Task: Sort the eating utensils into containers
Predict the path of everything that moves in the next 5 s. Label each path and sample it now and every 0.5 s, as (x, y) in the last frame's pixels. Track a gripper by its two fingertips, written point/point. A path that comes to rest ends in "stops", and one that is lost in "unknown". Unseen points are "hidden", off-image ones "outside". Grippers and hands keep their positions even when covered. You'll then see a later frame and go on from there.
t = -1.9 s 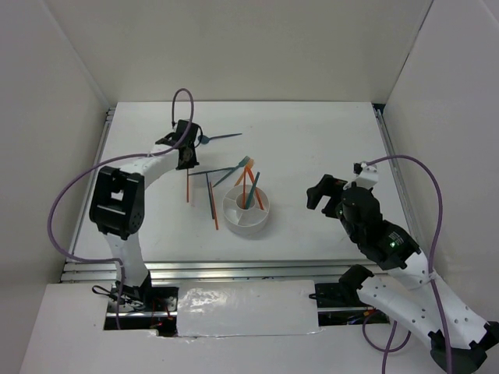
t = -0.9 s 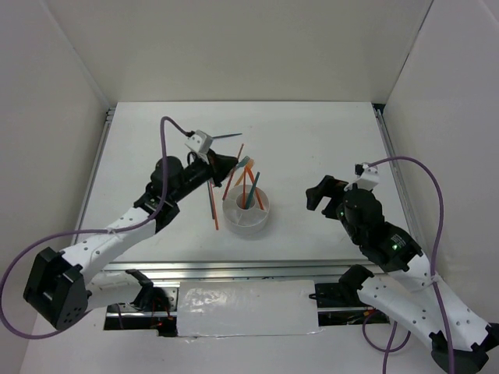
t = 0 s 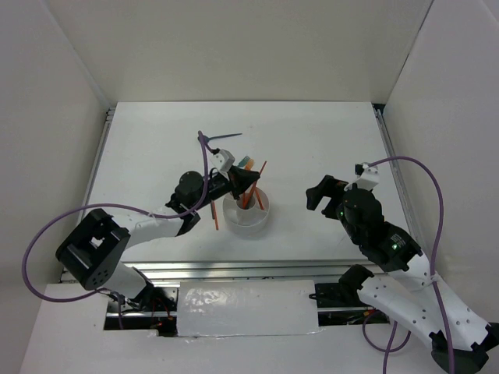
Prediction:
dark blue chopstick: (210, 196) (210, 196) (210, 196) (210, 196) (210, 196) (210, 195) (203, 195) (200, 196) (200, 196) (202, 191) (204, 167)
robot's left gripper: (258, 174)/(259, 174) (248, 168)/(257, 177) (187, 138)/(200, 135) (195, 190)/(203, 189) (199, 188)/(209, 186) (199, 188)/(209, 186) (193, 188)/(202, 186) (192, 179)/(205, 178) (194, 190)/(204, 190) (200, 189)/(201, 189) (198, 159)/(200, 159)

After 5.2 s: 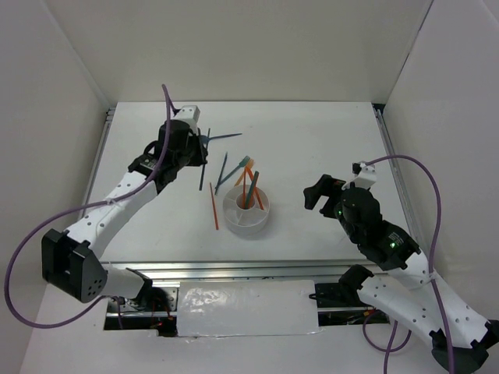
dark blue chopstick: (205, 159) (231, 163) (246, 171) (254, 180) (253, 185) (252, 190) stops
robot's left gripper: (204, 152)/(206, 152) (233, 158)/(235, 158) (247, 164)/(248, 165) (254, 173)/(255, 174) (250, 177)/(254, 182) (223, 158)/(234, 163) (190, 171)/(204, 169) (197, 195)/(211, 191) (201, 202)/(215, 198) stops

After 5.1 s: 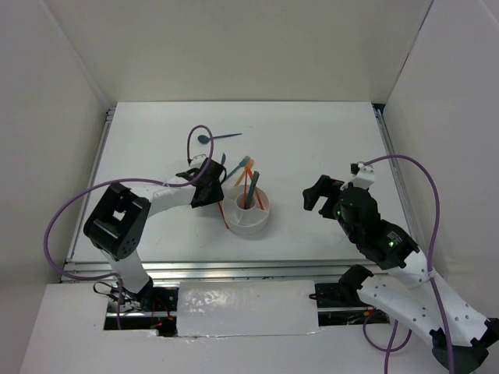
orange chopstick: (220, 206) (220, 206) (215, 207) (202, 209) (189, 191) (209, 154) (247, 167) (256, 177) (259, 186) (257, 192) (258, 192)
robot's left gripper: (200, 203)/(218, 197) (205, 200)/(221, 195) (202, 202)/(213, 199) (195, 204)/(200, 202) (180, 188)/(180, 188) (220, 140)/(220, 140) (251, 158)/(251, 158) (260, 167)/(260, 167) (262, 178)/(262, 178) (255, 173)/(262, 182) (208, 128)/(224, 132)

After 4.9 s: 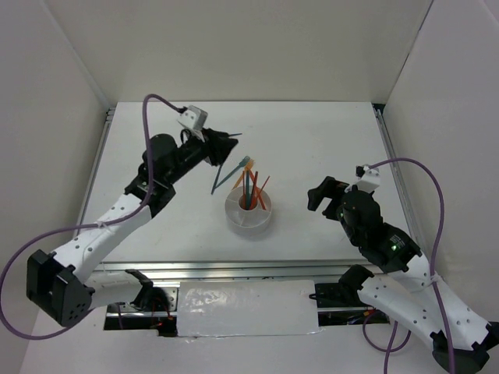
dark blue plastic knife: (218, 173) (218, 173) (218, 173) (216, 172) (209, 169) (211, 159) (227, 145) (244, 142) (255, 148) (264, 155) (264, 163)
robot's left gripper: (226, 134)/(237, 140) (196, 156)/(211, 155) (203, 167)/(220, 167) (208, 172)/(222, 173) (213, 172)/(215, 172) (205, 140)/(207, 141) (225, 152)/(227, 153) (245, 143)/(245, 143) (255, 150)/(256, 151) (261, 159)/(262, 160) (261, 167)/(262, 167)

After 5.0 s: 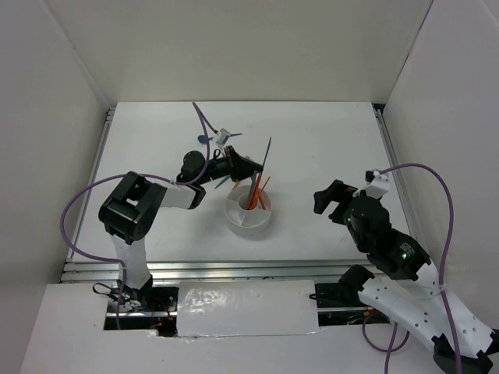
dark blue plastic knife: (264, 163) (265, 170) (264, 182) (263, 190) stops
dark blue plastic spoon: (218, 137) (218, 137) (218, 137) (218, 137) (218, 137) (218, 137) (218, 137) (218, 137) (218, 137) (215, 135) (209, 129)
robot's left gripper: (261, 167)/(262, 167) (262, 174)/(263, 175) (262, 180)/(263, 180) (261, 173)/(263, 176) (237, 141)/(245, 148) (180, 137)/(196, 133) (182, 147)/(195, 143) (191, 142)/(202, 136) (193, 141)/(200, 137) (199, 141)/(202, 139) (192, 130)/(194, 129)
robot's right gripper: (315, 192)/(341, 200) (315, 192)/(341, 200) (315, 192)/(341, 200) (314, 192)/(340, 200) (303, 187)/(330, 192) (290, 176)/(318, 179) (291, 174)/(319, 178) (288, 170)/(316, 173) stops

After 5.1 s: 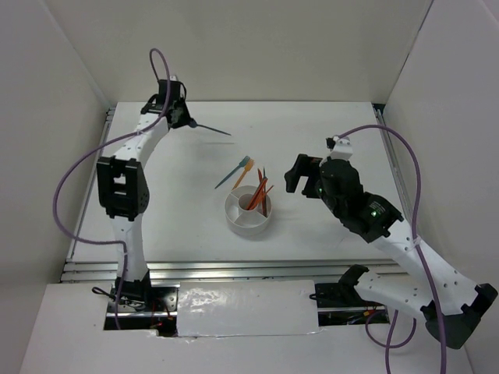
dark blue plastic spoon: (207, 128) (188, 131) (209, 162) (225, 171) (232, 175) (237, 181) (234, 190) stops
teal plastic fork: (233, 171) (233, 171) (233, 171) (233, 171) (233, 171) (233, 171) (233, 171) (233, 171) (232, 171) (226, 169) (193, 151)
robot's left gripper: (186, 122)/(187, 121) (151, 113)/(154, 113) (190, 148)/(192, 149) (212, 151)/(214, 152) (222, 157)/(224, 158) (224, 147)/(240, 158) (191, 132)/(209, 136) (222, 159)/(238, 167) (224, 168)/(236, 176) (225, 170)/(227, 171) (194, 152)/(195, 152)
robot's right gripper: (286, 173)/(314, 176) (287, 182)/(314, 184) (292, 182)/(318, 186) (293, 185)/(319, 189) (295, 186)/(321, 190) (297, 186)/(324, 191) (295, 183)/(323, 188) (290, 172)/(318, 178) (286, 171)/(314, 176) stops

